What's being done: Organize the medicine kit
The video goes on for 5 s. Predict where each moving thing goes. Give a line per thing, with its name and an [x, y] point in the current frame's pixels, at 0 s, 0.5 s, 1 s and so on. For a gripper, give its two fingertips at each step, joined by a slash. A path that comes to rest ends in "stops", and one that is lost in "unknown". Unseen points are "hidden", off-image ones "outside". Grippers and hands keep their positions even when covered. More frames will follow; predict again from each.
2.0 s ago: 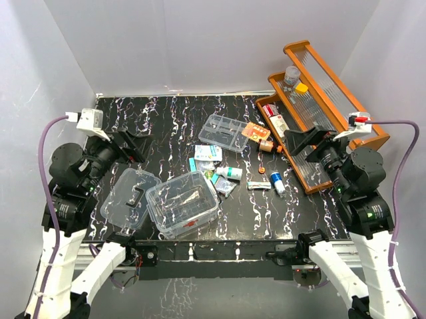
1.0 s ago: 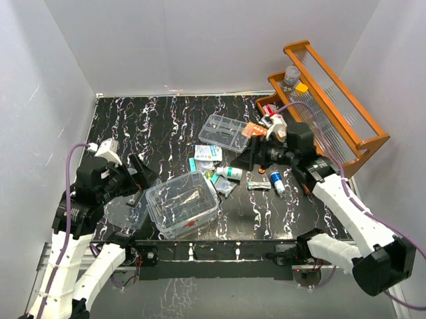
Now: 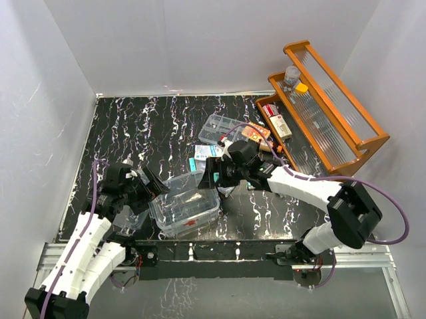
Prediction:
clear first-aid box with red cross: [184, 203] [180, 197] [178, 191] [177, 186] [176, 181] stops
white bottle with green label: hidden [230, 173] [230, 173] [230, 173] [230, 173] hidden hidden hidden hidden [216, 137] [190, 157]
robot's left gripper: [153, 204]/[169, 190] [149, 192]/[166, 178] [144, 185]/[162, 171] [138, 174]/[158, 162] [132, 167]/[154, 156] [135, 162]/[155, 153] [135, 162]/[156, 153] [134, 163]/[154, 152] [133, 163]/[153, 152] [130, 163]/[149, 151] [121, 169]/[141, 155]
robot's right gripper: [199, 186]/[215, 185] [191, 183]/[206, 184] [180, 166]/[195, 169] [196, 148]/[212, 148] [222, 158]/[239, 152] [227, 174]/[238, 163] [227, 181]/[236, 171] [228, 178]/[234, 171] [222, 162]/[230, 157] [214, 147]/[223, 146] [186, 160]/[194, 160]

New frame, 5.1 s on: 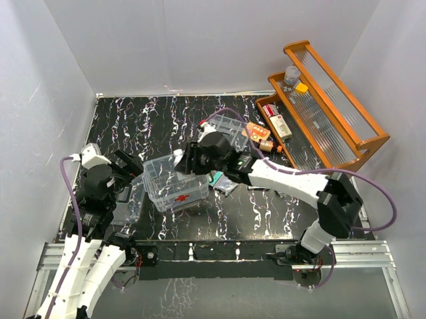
white bottle with green label: [181, 163] hidden hidden hidden [161, 189] [161, 190] [162, 192] stops
robot's left gripper: [118, 170]/[138, 157] [116, 179]/[136, 164] [111, 182]/[130, 165] [112, 180]/[131, 162] [104, 167]/[125, 149] [100, 162]/[122, 145] [99, 161]/[121, 144] [101, 160]/[123, 144] [102, 160]/[124, 144] [101, 155]/[124, 139] [124, 140]/[149, 139]
robot's right gripper: [177, 167]/[186, 167] [165, 179]/[174, 178] [162, 188]/[172, 186] [162, 192]/[171, 190] [159, 193]/[169, 192] [157, 193]/[169, 192] [158, 191]/[169, 189] [157, 187]/[165, 185] [157, 191]/[166, 190] [156, 177]/[169, 176] [205, 140]/[223, 139]

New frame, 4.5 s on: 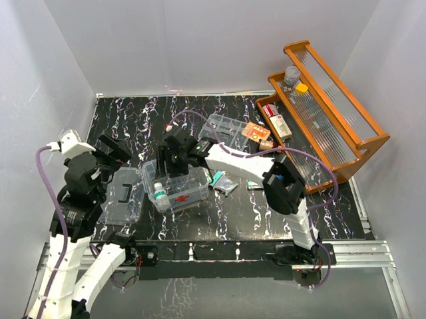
robot's left gripper: [102, 155]/[124, 139] [124, 140]/[148, 139] [140, 139]/[162, 140] [140, 145]/[162, 145] [136, 146]/[159, 146] [134, 146]/[157, 146] [134, 149]/[157, 148] stops
robot's right gripper: [156, 177]/[169, 177] [204, 140]/[222, 140] [250, 136]/[264, 144] [263, 133]/[275, 142] [260, 136]/[273, 144] [263, 142]/[276, 149] [263, 148]/[277, 156] [264, 148]/[279, 159] [264, 151]/[274, 158] [257, 148]/[267, 155] [256, 150]/[264, 155]

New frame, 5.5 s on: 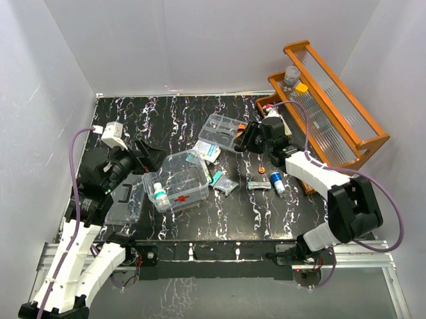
brown bottle with orange cap: [240, 136] [202, 154] [180, 164] [174, 165] [173, 168] [174, 174] hidden hidden hidden [171, 191] [171, 191]
robot's left gripper: [148, 152]/[168, 151] [166, 158]/[179, 150] [171, 164]/[181, 156] [171, 163]/[176, 159] [162, 168]/[174, 158] [131, 169]/[148, 154] [123, 171]/[140, 156] [122, 171]/[140, 156] [121, 170]/[139, 156] [118, 170]/[137, 156] [112, 161]/[133, 149]
robot's right gripper: [236, 140]/[244, 143] [195, 164]/[200, 161] [176, 171]/[181, 167] [170, 170]/[176, 166] [170, 170]/[175, 167] [172, 175]/[180, 173] [170, 186]/[179, 183] [169, 194]/[178, 191] [166, 196]/[178, 192] [164, 192]/[177, 187] [184, 159]/[198, 156]

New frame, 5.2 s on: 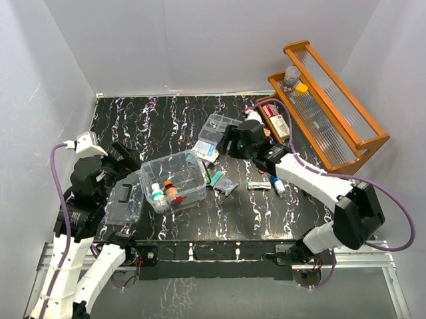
white and blue gauze packet: [207, 151] [207, 151] [207, 151] [212, 147] [221, 146] [226, 155] [228, 153] [228, 155] [228, 156] [227, 157] [220, 160]
robot's left gripper: [115, 160]/[138, 150] [120, 155]/[142, 146] [125, 152]/[146, 144] [134, 148]/[156, 145] [155, 148]/[172, 152] [172, 148]/[186, 156] [198, 152]/[211, 168] [215, 151]/[229, 172] [220, 153]/[229, 166] [224, 159]/[225, 160] [218, 168]/[219, 169]
robot's right gripper: [216, 147]/[230, 150] [216, 152]/[227, 159] [215, 150]/[220, 156] [217, 151]/[218, 152] [226, 134]/[228, 135] [233, 149]/[234, 150] [236, 146]/[237, 147] [237, 150]/[238, 152] [236, 148]/[237, 150] [235, 148]/[236, 152] [231, 151]/[242, 161]

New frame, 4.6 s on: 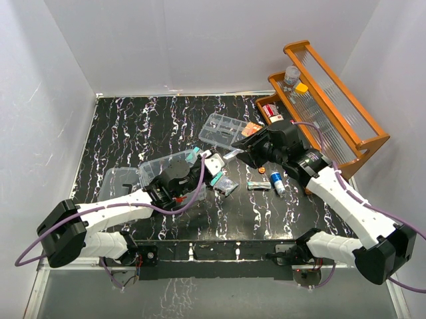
white and blue gauze packet: [227, 158] [218, 161] [189, 161] [180, 166] [185, 171] [190, 176] [190, 179] [189, 182] [189, 184] stops
robot's left gripper: [224, 159]/[225, 161] [216, 169]/[218, 171] [185, 166]/[187, 166] [178, 172]/[180, 172] [185, 174]/[187, 174] [191, 177]/[192, 177] [193, 182]/[195, 181] [187, 187]/[196, 184] [176, 192]/[191, 188] [177, 192]/[187, 190] [178, 178]/[188, 176]
robot's right gripper: [233, 144]/[238, 154] [229, 154]/[240, 163] [227, 164]/[235, 165] [227, 162]/[236, 161] [231, 160]/[241, 160] [233, 160]/[243, 160] [235, 160]/[245, 160] stops

